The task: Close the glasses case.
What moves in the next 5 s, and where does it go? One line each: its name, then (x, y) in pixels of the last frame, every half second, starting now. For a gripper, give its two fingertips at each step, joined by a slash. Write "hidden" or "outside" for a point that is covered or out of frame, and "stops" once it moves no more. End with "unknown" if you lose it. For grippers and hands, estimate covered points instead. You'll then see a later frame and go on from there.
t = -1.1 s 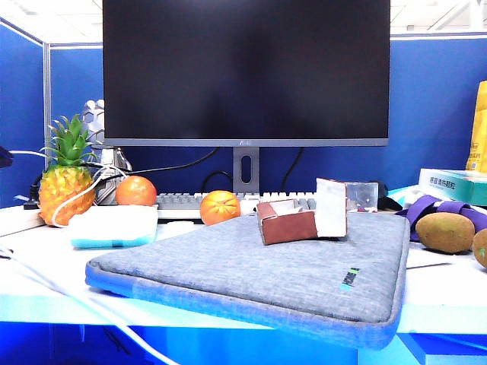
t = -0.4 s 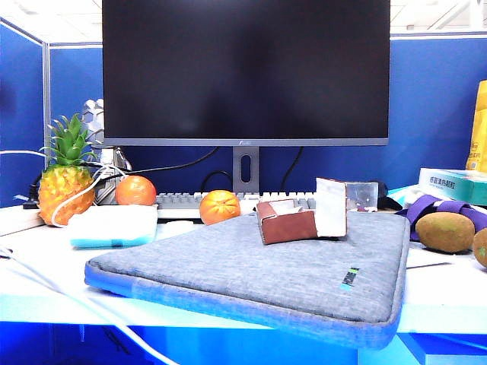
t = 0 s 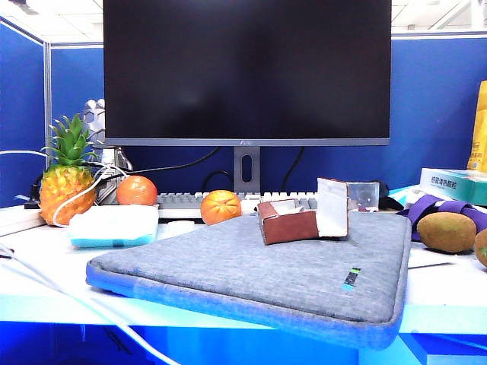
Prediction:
reddish-brown glasses case: (302, 215) (302, 215) (302, 215) (302, 215) (302, 215) (302, 215) (298, 215) (301, 215) (301, 215) (292, 219) (284, 221)
robot's left gripper: outside/(25, 1) (88, 41)/(127, 34) (114, 71)/(151, 66) (154, 113)/(182, 98) (152, 134)/(182, 122) (149, 141)/(179, 129) (148, 142)/(178, 130) (147, 146)/(177, 134) (140, 153)/(171, 142) (142, 145)/(173, 135) (139, 140)/(170, 132)
robot's right gripper: outside outside (409, 103)/(417, 108) (365, 165)/(372, 171) (338, 176)/(346, 180) (348, 181)/(355, 184) (321, 188)/(328, 193) (292, 135)/(296, 143) (339, 179)/(347, 181) (313, 191)/(321, 193) (275, 169)/(283, 170)

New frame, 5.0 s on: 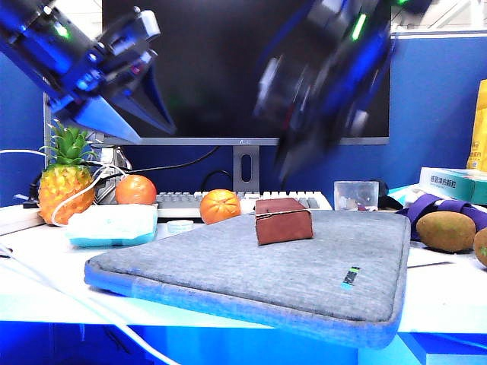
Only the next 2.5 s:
robot's left gripper: (137, 139)/(169, 131) outside outside stops
robot's right gripper: (276, 163)/(285, 164) outside outside (476, 64)/outside (485, 74)/outside (485, 74)/outside

